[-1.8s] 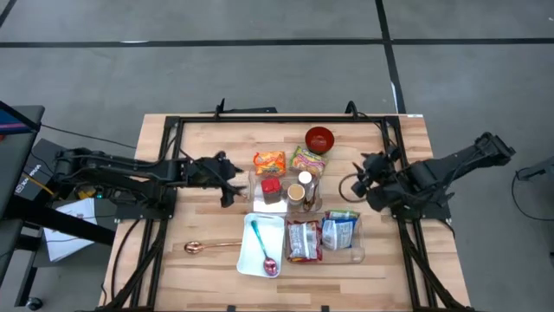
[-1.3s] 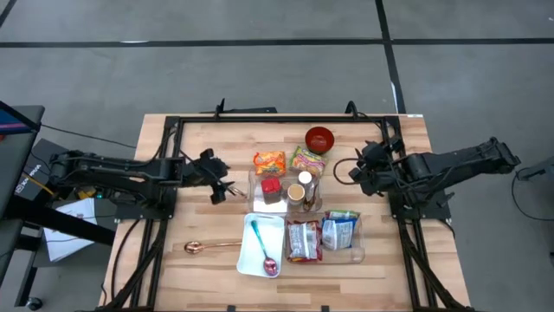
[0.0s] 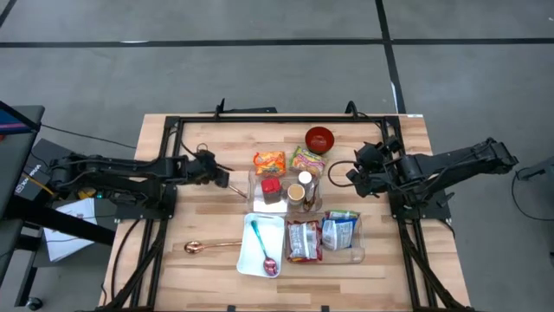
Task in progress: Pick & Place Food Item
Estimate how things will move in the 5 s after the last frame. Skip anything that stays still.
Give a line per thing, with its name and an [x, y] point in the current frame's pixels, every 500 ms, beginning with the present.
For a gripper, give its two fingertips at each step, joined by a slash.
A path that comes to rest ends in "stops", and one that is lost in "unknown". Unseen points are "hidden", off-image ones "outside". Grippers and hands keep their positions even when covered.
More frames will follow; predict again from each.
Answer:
copper spoon: [220, 178] [220, 178] [220, 178] [220, 178] [218, 179] [216, 180] [214, 181] stops
robot's left gripper: [218, 171]/[225, 174] [218, 180]/[226, 177] [223, 183]/[229, 180] [220, 182]/[223, 180] [220, 179]/[220, 179] [214, 180]/[214, 180] [207, 183]/[208, 182] stops

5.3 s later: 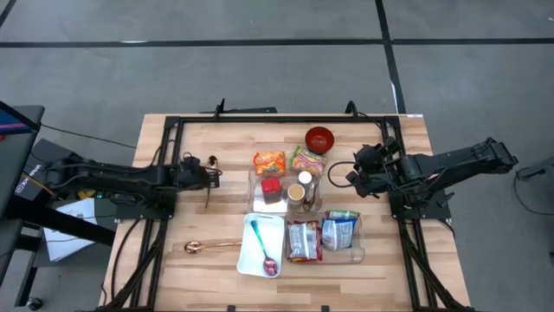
copper spoon: [210, 179] [223, 179] [230, 195] [238, 213] [246, 229] [254, 246] [257, 244] [261, 242] [264, 240] [263, 248] [263, 250]
robot's left gripper: [210, 178]/[210, 178] [225, 175]/[225, 175] [235, 194]/[235, 194] [236, 216]/[236, 216] [246, 243]/[246, 243] [255, 254]/[255, 255] [261, 250]/[260, 250] [263, 249]/[262, 249] [266, 245]/[264, 247] [267, 243]/[262, 248] [253, 237]/[249, 242]

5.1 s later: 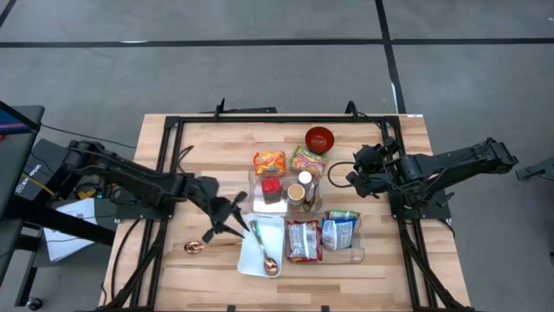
copper spoon: [210, 246] [210, 246] [210, 246] [211, 242] [211, 230] [212, 219] [210, 211] [210, 211] [213, 211] [229, 209] [229, 209]
robot's left gripper: [249, 233]/[245, 238] [230, 216]/[232, 219] [220, 236]/[220, 239] [220, 245]/[219, 255] [221, 239]/[220, 248] [219, 210]/[223, 217] [209, 195]/[215, 200] [192, 222]/[193, 227] [194, 232]/[194, 232] [225, 220]/[225, 220] [229, 206]/[228, 215]

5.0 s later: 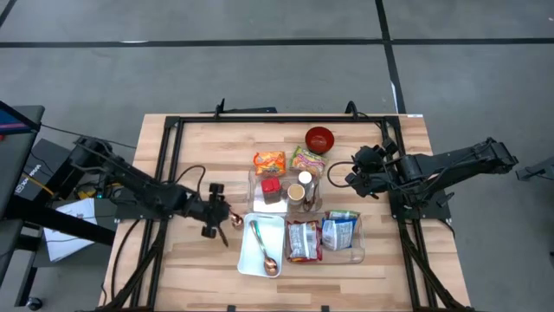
copper spoon: [229, 209] [229, 209] [229, 209] [229, 208] [227, 206] [216, 209] [216, 220] [230, 227] [243, 240] [250, 248] [253, 250]
robot's left gripper: [229, 206]/[228, 215] [231, 206]/[228, 212] [232, 209]/[230, 214] [229, 211]/[228, 214] [226, 214]/[226, 214] [220, 211]/[220, 211] [226, 223]/[225, 223] [240, 229]/[240, 229] [251, 239]/[251, 239] [258, 256]/[258, 256] [261, 255]/[261, 255]

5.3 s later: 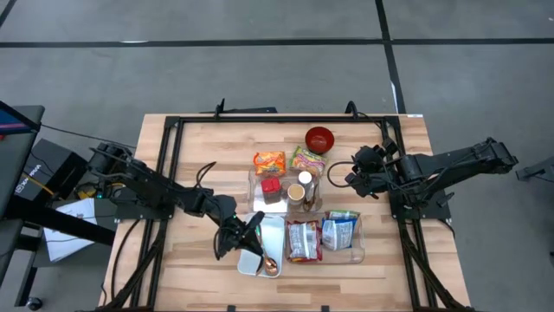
robot's left gripper: [261, 255]/[261, 255] [264, 253]/[263, 253] [261, 256]/[261, 256] [263, 251]/[263, 251] [262, 250]/[262, 250] [263, 249]/[261, 251] [267, 246]/[262, 250] [272, 190]/[272, 197] [253, 116]/[257, 122] [276, 113]/[279, 119] [259, 143]/[260, 148]

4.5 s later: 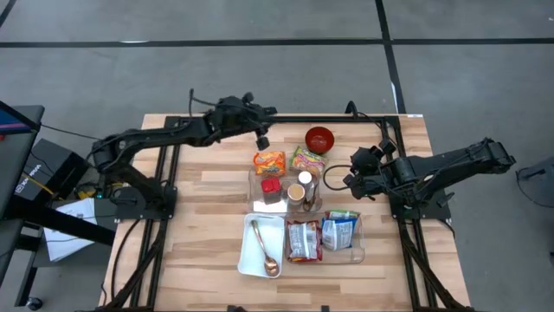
orange snack bag: [269, 163] [269, 163] [269, 163] [269, 163] [269, 163] [269, 163] [271, 163] [268, 155] [256, 146] [241, 146] [241, 193]
robot's left gripper: [276, 113]/[279, 119] [259, 143]/[260, 148] [251, 154]/[253, 157] [251, 156]/[254, 159] [250, 158]/[254, 161] [253, 160]/[256, 163] [257, 161]/[258, 163] [260, 153]/[260, 153] [251, 144]/[251, 144] [236, 140]/[236, 140] [237, 183]/[237, 183]
robot's right gripper: [352, 156]/[359, 148] [352, 157]/[359, 149] [352, 157]/[359, 149] [352, 157]/[359, 149] [352, 159]/[359, 151] [352, 159]/[359, 151] [352, 159]/[359, 151] [352, 157]/[359, 149] [342, 152]/[350, 144] [320, 151]/[326, 140] [310, 162]/[313, 151]

